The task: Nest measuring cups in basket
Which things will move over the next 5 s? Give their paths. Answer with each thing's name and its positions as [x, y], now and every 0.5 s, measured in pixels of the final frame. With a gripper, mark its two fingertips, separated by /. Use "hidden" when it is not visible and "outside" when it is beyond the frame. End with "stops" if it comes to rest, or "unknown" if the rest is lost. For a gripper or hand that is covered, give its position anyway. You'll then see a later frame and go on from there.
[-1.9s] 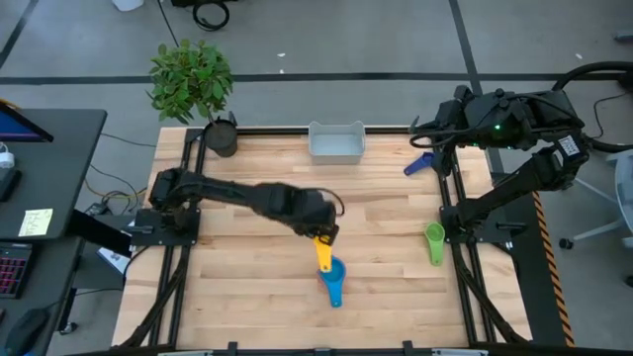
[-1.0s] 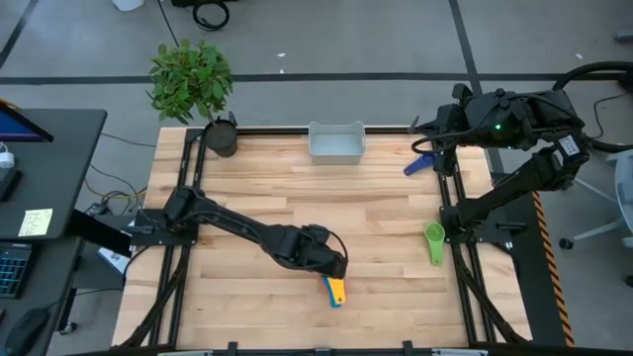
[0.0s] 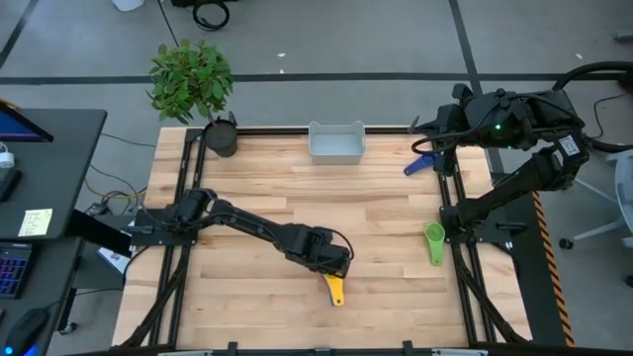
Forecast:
yellow measuring cup: [333, 284] [334, 285] [336, 287] [336, 286] [337, 282] [337, 281] [337, 281] [340, 280] [346, 277] stops
light blue measuring cup: [332, 279] [333, 282] [334, 285] hidden hidden hidden hidden hidden [347, 278] stops
robot's left gripper: [323, 264]/[324, 265] [326, 266]/[330, 267] [326, 269]/[329, 271] [326, 263]/[330, 265] [319, 278]/[322, 281] [305, 297]/[305, 298] [312, 295]/[312, 295] [319, 284]/[319, 284] [336, 269]/[336, 269] [335, 270]/[335, 270] [326, 266]/[326, 266]
robot's right gripper: [415, 130]/[415, 129] [415, 130]/[415, 129] [415, 129]/[415, 129] [413, 140]/[413, 139] [409, 199]/[408, 198] [390, 247]/[390, 246] [382, 267]/[382, 267] [381, 270]/[381, 270] [383, 271]/[383, 271] [383, 278]/[383, 278] [377, 277]/[377, 277]

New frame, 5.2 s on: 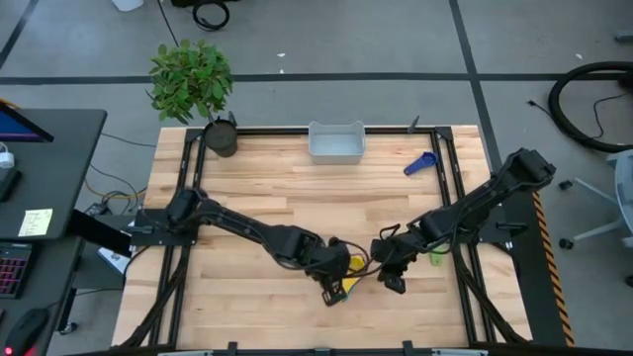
yellow measuring cup: [351, 276] [349, 278] [346, 277] [347, 276] [347, 275] [343, 272] [337, 269] stops
robot's left gripper: [338, 283]/[338, 283] [331, 294]/[331, 294] [337, 290]/[337, 290] [326, 285]/[326, 285] [325, 274]/[325, 274] [321, 271]/[321, 271] [318, 272]/[318, 272] [309, 272]/[309, 272] [299, 279]/[299, 279] [298, 277]/[298, 277] [299, 274]/[299, 274]
robot's right gripper: [379, 281]/[379, 280] [371, 286]/[371, 286] [361, 291]/[361, 291] [364, 284]/[364, 284] [367, 283]/[367, 282] [353, 268]/[353, 268] [345, 261]/[345, 261] [379, 246]/[379, 244] [412, 240]/[414, 230] [427, 234]/[434, 227] [423, 243]/[430, 236]

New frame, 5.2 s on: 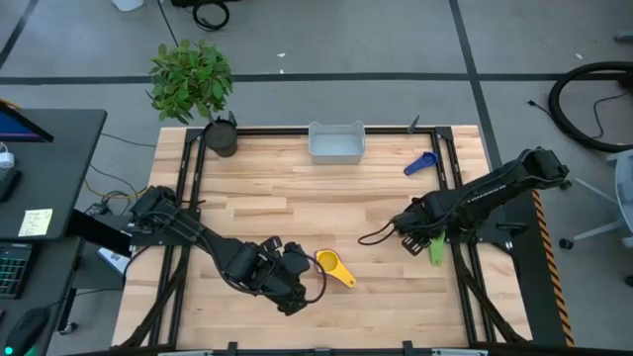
green measuring cup: [435, 242] [435, 242] [434, 242] [428, 240] [423, 238] [401, 242] [368, 250] [336, 265] [338, 265] [334, 269] [334, 271]
robot's left gripper: [298, 274]/[299, 275] [299, 274]/[299, 275] [298, 275]/[299, 275] [298, 275]/[298, 275] [298, 275]/[298, 275] [294, 263]/[294, 264] [265, 240]/[265, 240] [244, 241]/[244, 241] stops
robot's right gripper: [425, 242]/[431, 236] [425, 238]/[431, 233] [423, 238]/[428, 234] [428, 237]/[429, 236] [410, 237]/[411, 237] [390, 238]/[390, 237] [353, 249]/[354, 248] [323, 263]/[323, 262] [327, 264]/[328, 263] [323, 270]/[323, 269] [325, 273]/[326, 270]

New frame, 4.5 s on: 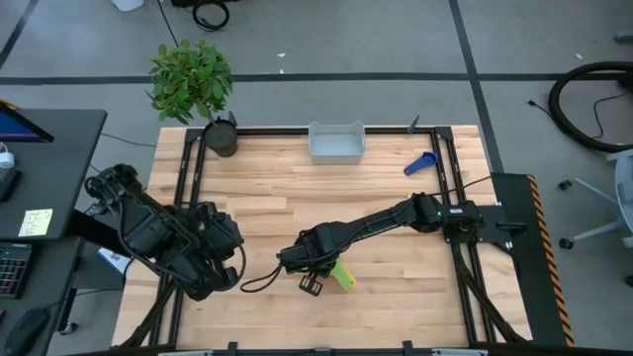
robot's left gripper: [243, 242]/[243, 242] [243, 242]/[243, 242] [243, 242]/[243, 242] [243, 242]/[243, 242] [243, 242]/[243, 242] [243, 242]/[243, 242] [246, 234]/[247, 235] [254, 210]/[254, 210] [255, 201]/[256, 201] stops
robot's right gripper: [323, 270]/[323, 269] [325, 273]/[326, 270] [323, 278]/[328, 269] [318, 274]/[322, 266] [329, 229]/[333, 222] [340, 178]/[341, 178] [375, 130]/[376, 130] [424, 138]/[425, 137] [420, 152]/[424, 148] [418, 166]/[419, 157] [417, 169]/[415, 161]

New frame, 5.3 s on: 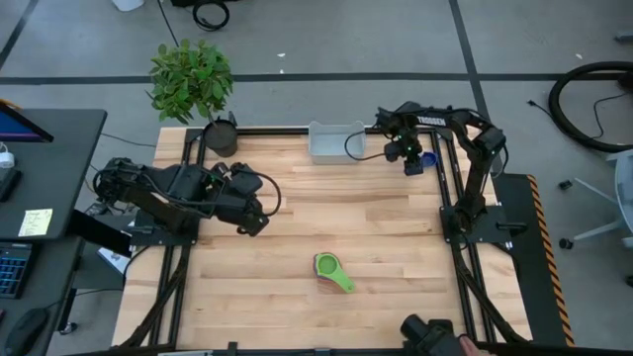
gray plastic basket: [336, 143] [339, 144] [348, 150] stops
robot's right gripper: [417, 168]/[416, 160] [419, 173]/[418, 165] [422, 170]/[420, 162] [407, 156]/[410, 149] [416, 151]/[423, 146] [417, 154]/[423, 150] [418, 153]/[424, 149] [403, 153]/[411, 152] [410, 153]/[419, 154] [414, 151]/[422, 153] [416, 144]/[423, 147]

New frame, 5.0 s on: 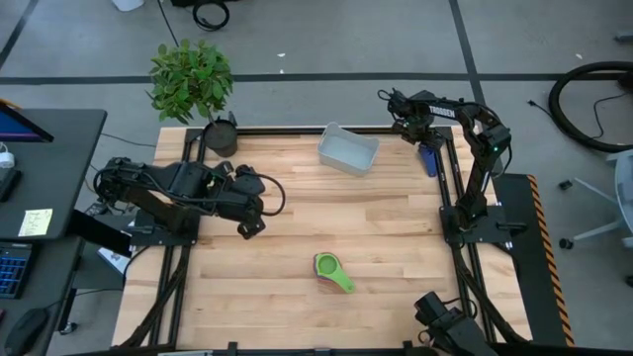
dark blue measuring cup: [427, 158] [427, 158] [427, 158] [427, 158] [424, 157] [416, 160] [407, 166] [401, 182] [399, 200] [389, 223] [367, 240]
gray plastic basket: [348, 150] [348, 150] [348, 150] [348, 150] [347, 151] [342, 151] [335, 152] [330, 154] stops
robot's left gripper: [255, 199]/[255, 200] [255, 201]/[255, 202] [255, 201]/[255, 202] [255, 201]/[255, 202] [255, 202]/[255, 202] [254, 206]/[254, 206] [253, 212]/[253, 212] [252, 218]/[252, 218] [252, 217]/[252, 218] [252, 217]/[252, 217] [237, 203]/[237, 203]
robot's right gripper: [416, 144]/[423, 147] [419, 143]/[425, 146] [420, 146]/[424, 148] [422, 146]/[423, 146] [416, 147]/[416, 147] [404, 145]/[405, 145] [396, 158]/[396, 158] [386, 178]/[387, 178] [381, 194]/[382, 194] [369, 216]/[370, 216] [341, 243]/[341, 242]

